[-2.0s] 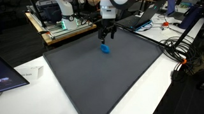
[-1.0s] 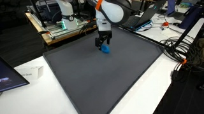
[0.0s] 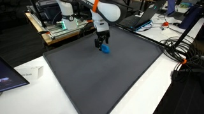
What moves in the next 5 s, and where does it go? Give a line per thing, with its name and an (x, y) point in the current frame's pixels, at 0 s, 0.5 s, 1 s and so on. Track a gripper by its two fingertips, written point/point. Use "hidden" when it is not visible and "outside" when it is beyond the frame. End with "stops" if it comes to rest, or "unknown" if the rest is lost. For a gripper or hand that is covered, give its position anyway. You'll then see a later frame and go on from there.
gripper: (100, 51)/(106, 44) (99, 50)/(104, 43) (99, 51)/(105, 44) (99, 52)/(105, 45) (100, 53)/(106, 45) (97, 57)/(104, 49) (99, 55)/(105, 47) (98, 51)/(105, 44) (97, 45)/(106, 38) (99, 39)/(108, 35) (96, 35)/(107, 34)

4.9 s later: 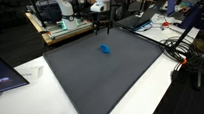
gripper: (97, 35)/(107, 34) (96, 35)/(107, 36) (97, 37)/(108, 38) (101, 41)/(111, 41) (101, 46)/(111, 45) (100, 47)/(110, 47) (100, 48)/(109, 48) (103, 49)/(106, 49) (104, 48)/(105, 49) (101, 47)/(107, 48) (98, 41)/(108, 43)

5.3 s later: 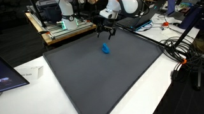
gripper: (98, 37)/(108, 39) (98, 37)/(108, 40) (103, 32)/(114, 35) (105, 33)/(116, 36) (104, 36)/(114, 39) (104, 37)/(113, 41) (103, 37)/(111, 41) (102, 37)/(110, 41) (104, 38)/(114, 42) (104, 37)/(115, 40) (101, 35)/(113, 38)

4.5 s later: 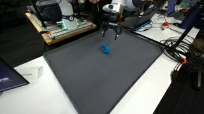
gripper: (104, 37)/(115, 40) (101, 35)/(113, 37) (99, 33)/(111, 35) (97, 33)/(109, 34) (96, 34)/(108, 33) (97, 38)/(108, 34) (98, 44)/(108, 39) (98, 50)/(107, 44) (97, 53)/(105, 46) (98, 52)/(106, 45) (100, 51)/(106, 44)

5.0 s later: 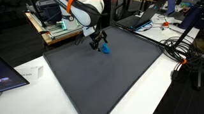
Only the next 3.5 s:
gripper: (100, 51)/(106, 44) (99, 52)/(104, 45) (99, 48)/(103, 40) (97, 48)/(101, 40) (96, 45)/(100, 37) (97, 40)/(103, 32) (99, 34)/(106, 28) (99, 32)/(108, 27)

